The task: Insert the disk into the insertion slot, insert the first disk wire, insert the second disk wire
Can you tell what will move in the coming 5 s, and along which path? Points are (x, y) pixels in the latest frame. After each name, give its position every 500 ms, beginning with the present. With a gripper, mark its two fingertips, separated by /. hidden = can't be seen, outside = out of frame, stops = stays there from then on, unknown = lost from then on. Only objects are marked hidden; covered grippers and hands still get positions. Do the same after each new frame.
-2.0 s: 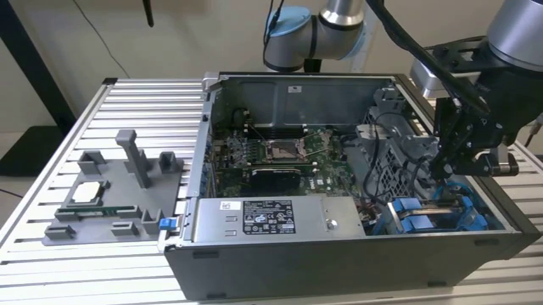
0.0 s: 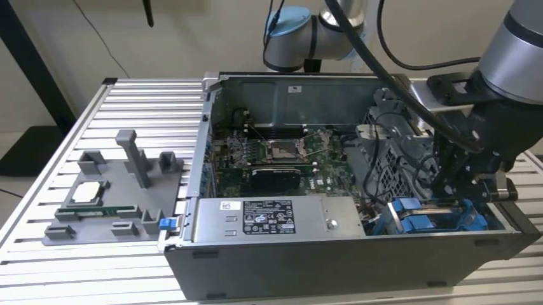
gripper: (440, 190)/(440, 190) (438, 192)/(438, 192) (438, 190)/(438, 190) (439, 192)/(439, 192) (438, 193)/(438, 193) (438, 194)/(438, 194) (438, 195)/(438, 195) (436, 198)/(436, 198) (427, 168)/(453, 220) (432, 159)/(460, 212) (436, 153)/(465, 206)

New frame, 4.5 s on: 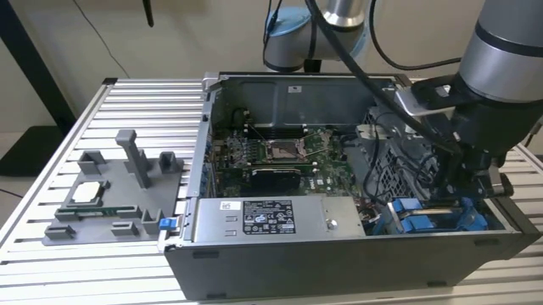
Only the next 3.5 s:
gripper: (432, 159)/(460, 212) (436, 153)/(465, 206) (440, 147)/(470, 201) (440, 147)/(471, 200) (437, 147)/(467, 200) (440, 140)/(471, 194) (444, 133)/(477, 187) (446, 130)/(480, 184)

